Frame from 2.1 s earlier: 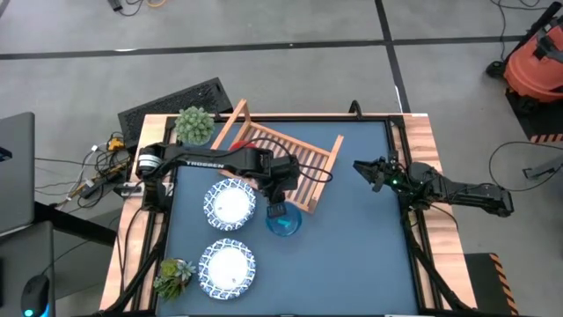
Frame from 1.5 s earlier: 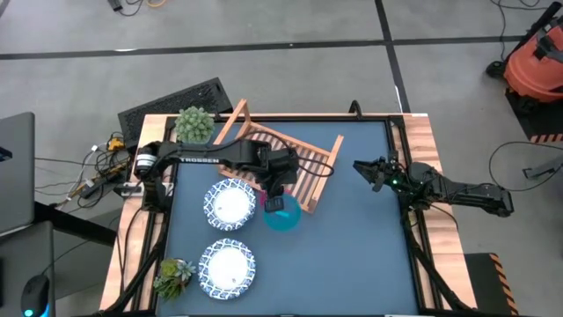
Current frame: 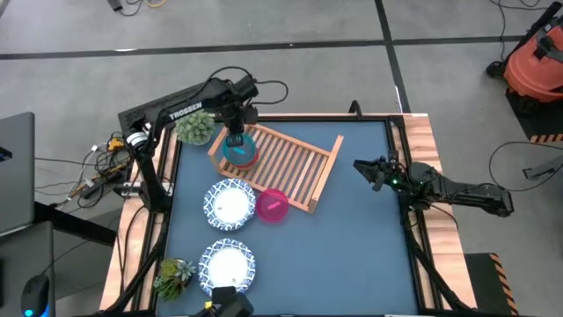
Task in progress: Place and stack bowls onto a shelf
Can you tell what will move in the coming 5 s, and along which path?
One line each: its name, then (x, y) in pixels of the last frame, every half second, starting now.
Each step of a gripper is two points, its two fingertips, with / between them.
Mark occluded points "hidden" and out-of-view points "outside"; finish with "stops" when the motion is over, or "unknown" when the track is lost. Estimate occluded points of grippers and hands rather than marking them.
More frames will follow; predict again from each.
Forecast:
robot's left gripper: (241, 134)/(241, 134) (244, 135)/(244, 135) (245, 137)/(245, 137) (246, 138)/(246, 141) (247, 134)/(247, 141) (248, 137)/(249, 138) (252, 138)/(252, 138) (277, 165)/(277, 167) (293, 204)/(293, 208) (298, 217)/(298, 221) (298, 219)/(298, 223)

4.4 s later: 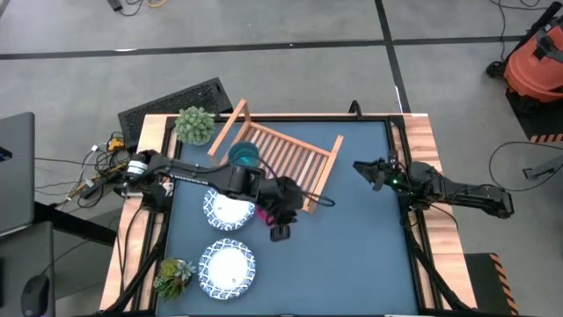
robot's left gripper: (297, 216)/(297, 220) (298, 219)/(299, 224) (295, 203)/(295, 207) (282, 200)/(282, 203) (283, 194)/(282, 199) (274, 183)/(274, 192) (273, 176)/(272, 185) (264, 169)/(265, 178) (270, 174)/(270, 186) (276, 180)/(276, 191) (276, 185)/(276, 196)

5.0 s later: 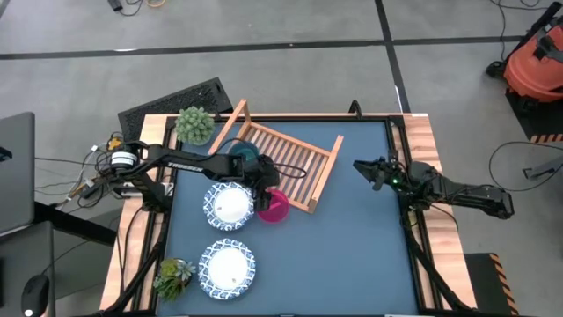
robot's left gripper: (276, 185)/(276, 196) (276, 187)/(276, 199) (276, 192)/(276, 202) (275, 196)/(275, 203) (276, 194)/(276, 201) (276, 193)/(276, 202) (275, 192)/(276, 201) (275, 192)/(275, 201) (275, 194)/(276, 201) (274, 198)/(274, 198) (280, 195)/(280, 195)

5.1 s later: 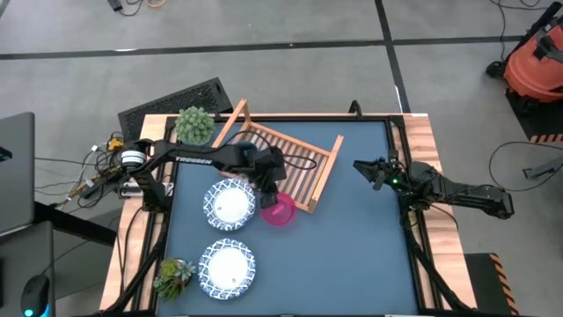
pink bowl: (278, 209) (271, 177) (251, 142) (242, 139) (240, 145) (239, 151) (242, 151) (243, 152) stops
robot's left gripper: (279, 193)/(279, 193) (272, 156)/(272, 156) (248, 125)/(248, 125) (242, 123)/(242, 123) (240, 129)/(240, 129) (240, 137)/(240, 137) (245, 135)/(245, 135) (246, 139)/(246, 139) (246, 139)/(245, 141) (245, 130)/(245, 139) (249, 133)/(249, 133)

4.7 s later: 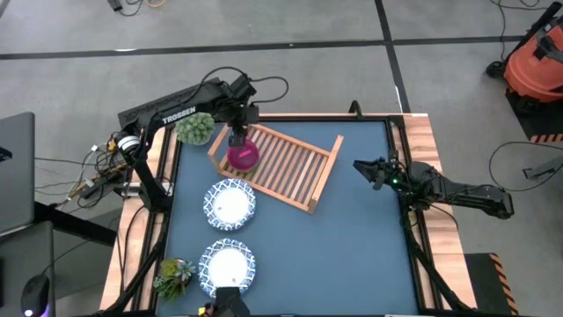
robot's left gripper: (247, 127)/(247, 135) (248, 136)/(248, 136) (247, 139)/(247, 139) (263, 142)/(263, 143) (252, 194)/(252, 201) (251, 222)/(252, 230) (240, 224)/(242, 231) (233, 224)/(235, 230) (242, 218)/(244, 224) (248, 217)/(250, 223) (248, 215)/(252, 220)

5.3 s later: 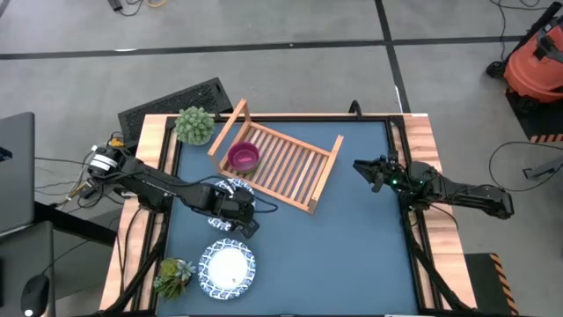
blue and white patterned plate: (230, 204) (230, 204) (231, 204) (233, 203) (235, 204) (239, 206) (239, 206) (238, 205) (239, 210) (240, 216) (240, 218)
robot's left gripper: (248, 213)/(252, 218) (246, 213)/(251, 217) (244, 212)/(248, 216) (245, 218)/(249, 223) (246, 220)/(248, 223) (250, 222)/(251, 225) (249, 220)/(253, 227) (248, 222)/(249, 223) (250, 229)/(250, 229) stops

